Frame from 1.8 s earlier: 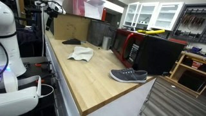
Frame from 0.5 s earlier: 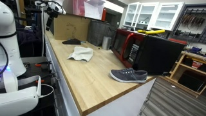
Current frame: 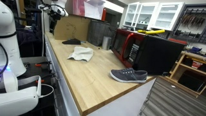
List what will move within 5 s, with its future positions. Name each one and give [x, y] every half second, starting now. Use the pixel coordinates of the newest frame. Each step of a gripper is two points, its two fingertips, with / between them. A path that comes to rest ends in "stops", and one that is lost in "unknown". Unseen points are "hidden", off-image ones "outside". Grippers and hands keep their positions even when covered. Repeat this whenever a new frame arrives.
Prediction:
gripper: [51, 33]/[53, 29] [57, 35]/[58, 32] [62, 37]/[64, 33] [73, 40]/[73, 36] [79, 44]/[78, 41] [83, 46]/[80, 44] [81, 46]/[78, 44] [81, 46]/[77, 44] [80, 47]/[76, 46] [79, 48]/[74, 47] [78, 49]/[73, 49]

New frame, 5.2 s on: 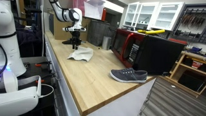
off-white patterned towel: [81, 54] [81, 54] [82, 53] [84, 52] [86, 52] [90, 50] [92, 50] [93, 51] stops
gripper: [77, 49]/[74, 49] [76, 48]/[76, 48] [79, 44]/[79, 44] [88, 41]/[88, 41] [96, 42]/[95, 42] [99, 40]/[99, 40] [104, 38]/[104, 38] [110, 40]/[109, 40] [101, 41]/[98, 40] [92, 41]/[89, 41] [88, 44]/[86, 43]

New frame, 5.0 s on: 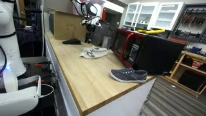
off-white patterned towel: [94, 53] [94, 53] [94, 53] [93, 52] [90, 49] [83, 46] [76, 44] [79, 51] stops
gripper: [88, 44]/[86, 43] [88, 48]/[85, 47] [89, 50]/[87, 50] [87, 48]/[87, 48] [77, 38]/[77, 38] [70, 28]/[70, 28] [64, 18]/[64, 18] [73, 20]/[74, 20] [85, 32]/[86, 31] [88, 42]/[89, 42] [92, 50]/[89, 49]

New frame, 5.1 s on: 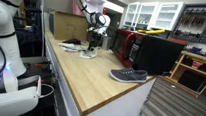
off-white patterned towel: [79, 51] [79, 51] [79, 51] [79, 51] [79, 51] [80, 51] [80, 51] [83, 53] [87, 58] [89, 61] [89, 61]
gripper: [91, 51]/[89, 50] [92, 50]/[89, 49] [92, 51]/[89, 50] [86, 53]/[83, 51] [80, 56]/[77, 54] [82, 56]/[81, 55] [82, 56]/[82, 56] [89, 63]/[89, 63] [95, 70]/[95, 70] [97, 67]/[91, 67] [87, 54]/[79, 52]

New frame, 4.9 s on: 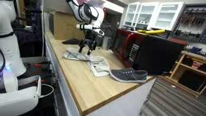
off-white patterned towel: [89, 61] [89, 61] [89, 61] [89, 61] [89, 61] [89, 61] [88, 60] [87, 59] [77, 54] [73, 55] [74, 57]
gripper: [89, 55]/[81, 53] [75, 50]/[69, 47] [68, 48]/[65, 45] [71, 49]/[69, 46] [70, 52]/[69, 50] [70, 52]/[70, 51] [75, 47]/[74, 47] [72, 43]/[72, 43] [59, 37]/[59, 36] [59, 31]/[58, 30] [75, 38]/[74, 35]

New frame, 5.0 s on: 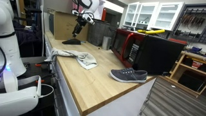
off-white patterned towel: [74, 57] [74, 57] [74, 57] [74, 57] [74, 56] [76, 52] [78, 51] [81, 51] stops
gripper: [75, 38]/[74, 35] [75, 48]/[75, 45] [76, 51]/[76, 50] [75, 54]/[75, 54] [75, 52]/[75, 52] [80, 42]/[80, 42] [87, 38]/[87, 38] [93, 38]/[93, 37] [88, 39]/[89, 37] [80, 42]/[80, 40] [70, 50]/[69, 48]

